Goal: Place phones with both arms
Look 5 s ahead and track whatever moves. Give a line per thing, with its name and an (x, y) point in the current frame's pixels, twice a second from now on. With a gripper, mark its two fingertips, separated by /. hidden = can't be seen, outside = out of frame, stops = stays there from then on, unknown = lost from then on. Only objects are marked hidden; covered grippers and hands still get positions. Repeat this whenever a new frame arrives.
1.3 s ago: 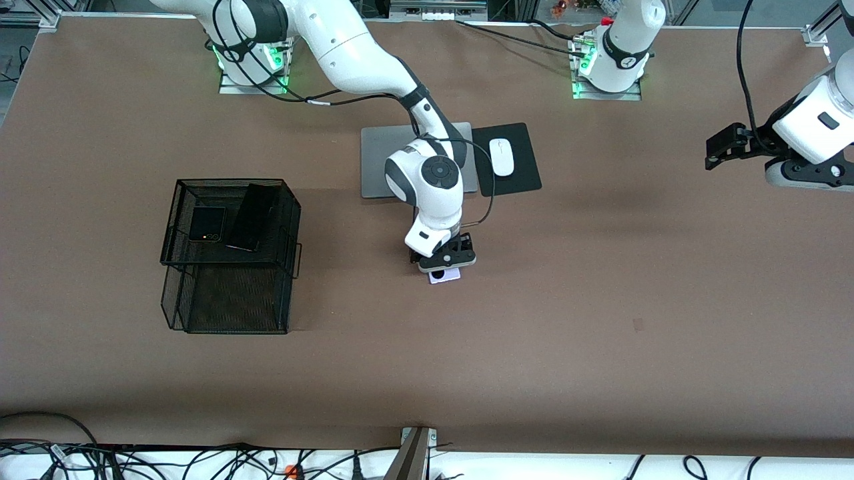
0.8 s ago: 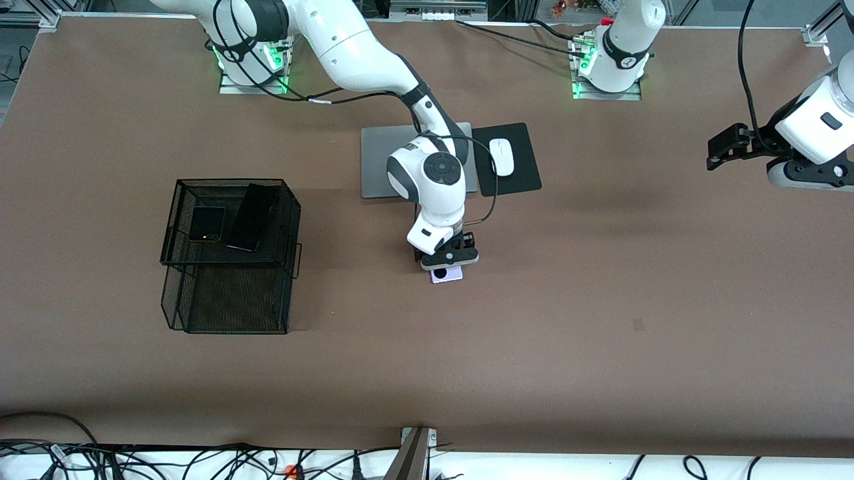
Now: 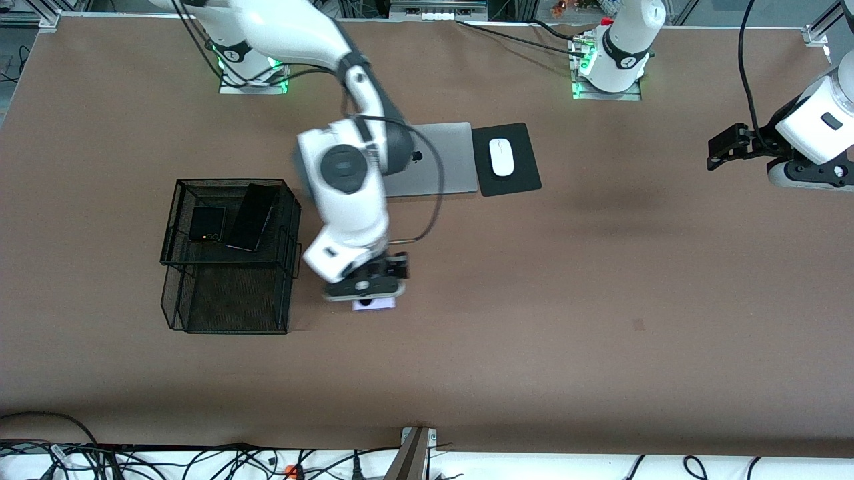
lavender folded phone: (372, 291) (317, 291) (262, 291) (231, 290) stops
robot's right gripper: (354, 287)/(391, 285) (219, 303)/(260, 300) (213, 293)/(248, 294) (214, 283)/(246, 285) (210, 284)/(246, 288) (190, 279)/(229, 284) (140, 240)/(181, 245) (116, 230)/(155, 237) (91, 211)/(138, 213) (81, 218)/(130, 219) (77, 210)/(128, 213)

